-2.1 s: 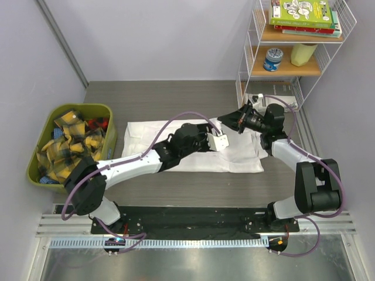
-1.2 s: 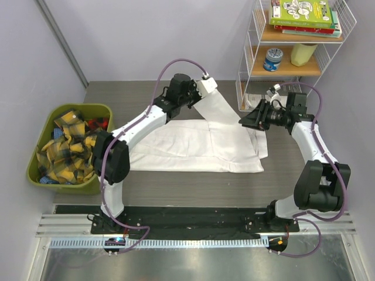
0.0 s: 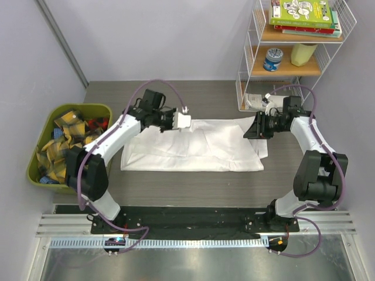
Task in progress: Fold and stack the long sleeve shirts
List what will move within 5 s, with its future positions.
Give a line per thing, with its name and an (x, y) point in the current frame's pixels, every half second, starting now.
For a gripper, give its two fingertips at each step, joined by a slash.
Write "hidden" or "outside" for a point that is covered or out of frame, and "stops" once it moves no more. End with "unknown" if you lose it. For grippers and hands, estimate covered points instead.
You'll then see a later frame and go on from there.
white long sleeve shirt: (195, 145) (195, 145) (195, 145) (195, 145) (194, 150) (193, 158) (190, 164) (179, 160) (174, 147) (175, 145) (178, 145)
robot's left gripper: (180, 126)/(180, 126) (162, 144)/(162, 145) (156, 136)/(153, 143) (149, 139)/(148, 147) (143, 160)/(143, 164) (162, 191)/(161, 194) (154, 160)/(155, 164) (140, 146)/(142, 149) (134, 133)/(140, 140) (145, 135)/(150, 153) (151, 166)/(152, 175)
robot's right gripper: (244, 136)/(248, 137) (246, 143)/(250, 144) (246, 146)/(250, 147) (241, 155)/(245, 155) (246, 157)/(249, 157) (250, 157)/(254, 155) (242, 152)/(245, 150) (218, 140)/(221, 138) (208, 112)/(212, 109) (203, 114)/(208, 111) (206, 136)/(210, 134)

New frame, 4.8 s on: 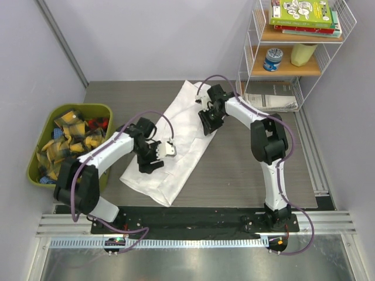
white long sleeve shirt: (175, 145) (182, 145) (200, 141) (200, 141) (198, 135) (198, 135) (198, 135) (198, 135) (198, 136) (200, 143) (199, 140)
robot's left gripper: (149, 161)/(150, 173) (163, 169)/(163, 179) (188, 169)/(190, 182) (177, 140)/(183, 149) (175, 134)/(181, 139) (169, 119)/(177, 132) (165, 170)/(162, 189) (171, 178)/(165, 194) (176, 180)/(172, 189) (175, 195)/(175, 195) (177, 181)/(177, 182)
robot's right gripper: (205, 134)/(209, 132) (210, 132)/(214, 130) (217, 124)/(223, 121) (219, 130)/(226, 126) (216, 127)/(222, 123) (216, 111)/(227, 102) (228, 181)/(228, 162) (232, 198)/(226, 180) (222, 185)/(219, 178) (224, 191)/(224, 191) (224, 182)/(224, 182)

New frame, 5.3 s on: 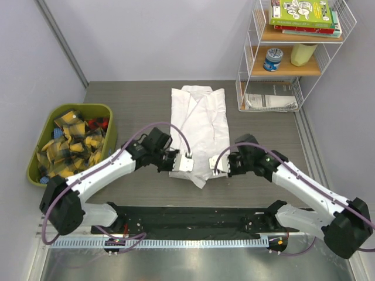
white long sleeve shirt: (199, 135) (200, 125) (200, 120) (200, 119) (199, 123) (198, 130) (195, 146) stops
robot's left gripper: (177, 167)/(177, 167) (181, 127)/(181, 127) (178, 125)/(178, 125) (173, 113)/(176, 123) (171, 109)/(179, 116) (176, 133)/(183, 136) (169, 160)/(176, 162) (168, 155)/(174, 156) (165, 144)/(175, 146) (161, 148)/(170, 150) (163, 149)/(169, 150)
robot's right gripper: (227, 166)/(227, 166) (221, 127)/(221, 126) (219, 124)/(219, 124) (220, 123)/(221, 115) (216, 111)/(219, 107) (212, 135)/(215, 133) (211, 164)/(214, 163) (214, 159)/(216, 158) (213, 151)/(219, 149) (216, 149)/(223, 147) (215, 146)/(220, 145)

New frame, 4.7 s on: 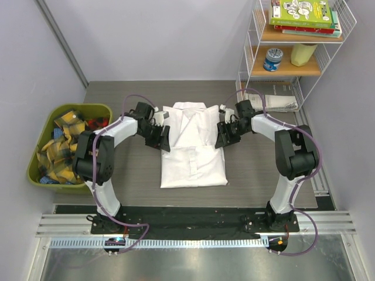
robot's left gripper: (161, 149)/(170, 150) (163, 148)/(169, 149) (168, 145)/(168, 146) (166, 142)/(166, 142) (160, 131)/(173, 134) (185, 175)/(193, 172) (180, 177)/(187, 170) (180, 148)/(185, 146) (173, 145)/(179, 139) (186, 135)/(194, 131) (185, 138)/(193, 131)
robot's right gripper: (216, 147)/(222, 146) (214, 147)/(219, 146) (218, 145)/(218, 145) (221, 139)/(221, 139) (213, 126)/(224, 124) (194, 175)/(201, 177) (199, 174)/(203, 181) (206, 149)/(210, 153) (205, 144)/(208, 149) (194, 129)/(199, 133) (191, 128)/(197, 134)

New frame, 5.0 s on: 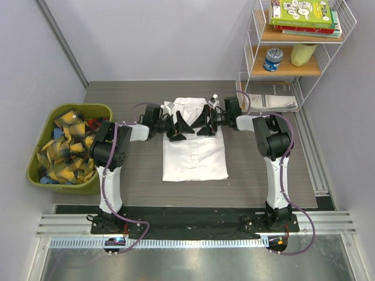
white long sleeve shirt: (194, 140) (194, 140) (196, 140) (196, 140) (197, 140) (196, 145) (195, 163) (195, 163) (194, 158) (193, 177) (193, 177)
robot's left gripper: (186, 138)/(194, 131) (176, 136)/(184, 129) (168, 133)/(178, 128) (177, 163)/(179, 173) (189, 183)/(187, 189) (190, 180)/(190, 180) (190, 200)/(190, 200) (190, 175)/(190, 175) (188, 157)/(188, 158) (187, 177)/(187, 177) (192, 167)/(192, 176)
robot's right gripper: (191, 128)/(197, 135) (197, 131)/(204, 135) (204, 133)/(212, 136) (199, 134)/(202, 133) (198, 148)/(200, 146) (198, 149)/(199, 147) (196, 154)/(199, 151) (194, 140)/(196, 138) (195, 144)/(196, 143) (197, 159)/(198, 158) (194, 141)/(198, 138)

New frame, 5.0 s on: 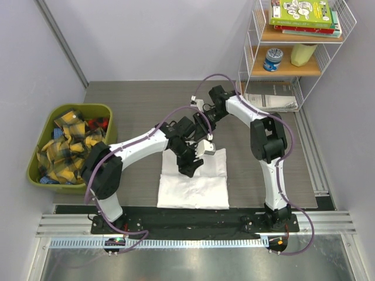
white long sleeve shirt: (193, 177) (193, 177) (193, 177) (193, 172) (193, 168) (193, 166) stops
robot's left gripper: (192, 167)/(192, 177) (190, 178)/(190, 183) (191, 175)/(191, 175) (191, 156)/(191, 156) (191, 149)/(191, 149) (190, 144)/(190, 144) (192, 143)/(192, 143) (194, 140)/(194, 140) (188, 132)/(190, 141) (169, 131)/(175, 137) (168, 139)/(170, 140)
robot's right gripper: (194, 141)/(198, 138) (196, 147)/(199, 146) (198, 148)/(199, 147) (198, 148)/(199, 148) (199, 149)/(199, 148) (199, 149)/(199, 148) (198, 148)/(199, 148) (197, 147)/(198, 146) (197, 137)/(202, 133) (220, 136)/(228, 131) (220, 144)/(221, 144)

